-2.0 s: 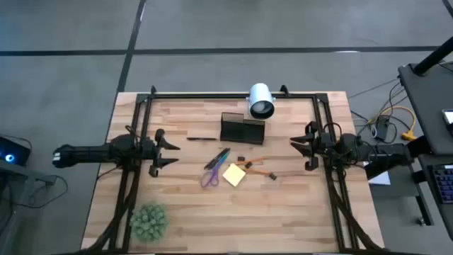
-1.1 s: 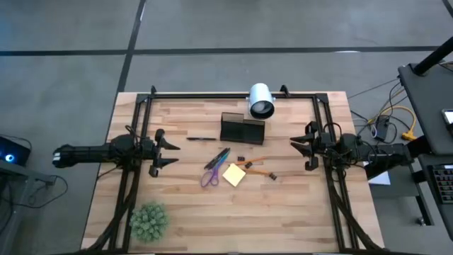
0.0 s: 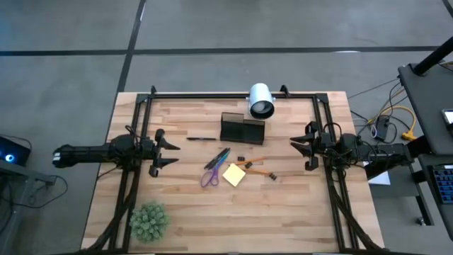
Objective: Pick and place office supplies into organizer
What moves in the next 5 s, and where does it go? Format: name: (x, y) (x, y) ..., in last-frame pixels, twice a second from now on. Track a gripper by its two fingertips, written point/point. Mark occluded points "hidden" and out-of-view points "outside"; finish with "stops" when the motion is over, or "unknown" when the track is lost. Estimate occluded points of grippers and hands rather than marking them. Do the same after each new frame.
black mesh desk organizer: (243, 129) (243, 129) (243, 129) (243, 129) (243, 129) (243, 129) (243, 129) (242, 130) (242, 131) (240, 142) (237, 150)
yellow sticky note pad: (234, 174) (234, 174) (234, 174) (234, 174) (234, 174) (234, 174) (234, 174) (234, 174) (234, 174) (235, 179) (236, 184)
orange pencil: (250, 161) (250, 161) (250, 161) (250, 161) (250, 161) (250, 161) (250, 161) (250, 161) (250, 161) (251, 167) (252, 172)
black binder clip: (248, 165) (248, 165) (248, 165) (248, 165) (248, 165) (248, 165) (248, 165) (248, 165) (248, 165) (251, 169) (253, 174)
black binder clip: (241, 159) (241, 159) (241, 159) (241, 159) (241, 159) (241, 159) (241, 159) (241, 159) (241, 159) (242, 165) (242, 170)
robot's left gripper: (179, 150)/(178, 159) (179, 150)/(178, 159) (179, 150)/(178, 159) (179, 150)/(177, 159) (157, 132)/(149, 135) (176, 141)/(175, 149) stops
robot's right gripper: (289, 143)/(289, 139) (296, 137)/(295, 135) (286, 138)/(284, 137) (244, 153)/(244, 152) (214, 158)/(213, 157) (224, 136)/(224, 133) (223, 130)/(223, 120) (226, 128)/(226, 119) (227, 131)/(228, 125) (223, 141)/(223, 141) (220, 148)/(220, 148)

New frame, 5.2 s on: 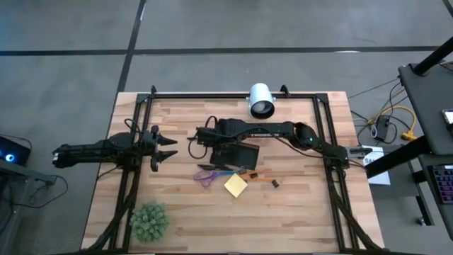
robot's right gripper: (218, 145)/(218, 144) (220, 155)/(220, 146) (239, 174)/(237, 164) (264, 191)/(266, 181) (280, 187)/(286, 180) (276, 185)/(283, 181) (272, 185)/(279, 181) (273, 185)/(277, 183) (275, 183)/(275, 183) (246, 165)/(246, 165) (225, 158)/(225, 158)

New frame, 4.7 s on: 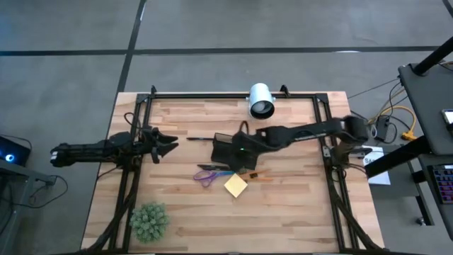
robot's right gripper: (234, 159)/(234, 159) (220, 156)/(220, 156) (224, 152)/(225, 152) (229, 157)/(231, 156) (243, 182)/(245, 175) (254, 184)/(254, 178) (255, 183)/(255, 177) (255, 181)/(255, 175) stops

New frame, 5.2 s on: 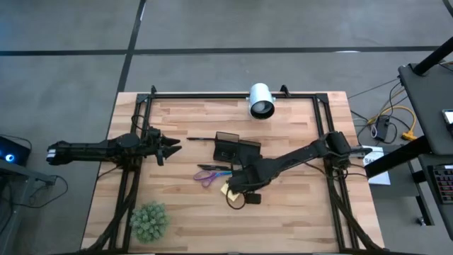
orange pencil: hidden (253, 172) (253, 172) (253, 172) (253, 172) (253, 172) (253, 172) (253, 172) (255, 176) (258, 183) (258, 183)
robot's right gripper: (249, 179)/(249, 179) (229, 154)/(229, 154) (225, 152)/(225, 152) (223, 151)/(223, 151) (225, 159)/(229, 154) (243, 173)/(242, 167) (243, 169)/(243, 162) (243, 170)/(243, 165) (245, 169)/(245, 168) (251, 175)/(251, 175) (251, 172)/(251, 171)

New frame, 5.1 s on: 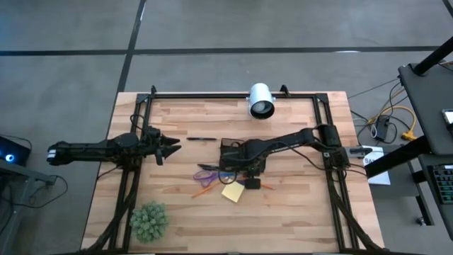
robot's right gripper: (252, 173)/(252, 172) (247, 176)/(247, 169) (247, 176)/(247, 169) (248, 175)/(248, 168) (248, 175)/(248, 169) (249, 175)/(251, 167) (248, 179)/(249, 171) (244, 181)/(245, 174) (242, 181)/(242, 174) (242, 179)/(242, 172) (241, 179)/(238, 172)

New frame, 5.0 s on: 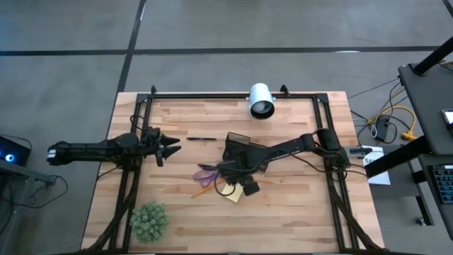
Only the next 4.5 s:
robot's right gripper: (241, 179)/(238, 172) (239, 178)/(237, 173) (241, 176)/(239, 171) (244, 175)/(242, 172) (244, 174)/(244, 173) (249, 174)/(248, 172) (249, 173)/(249, 172) (236, 157)/(236, 157) (236, 157)/(237, 155) (242, 180)/(239, 172)

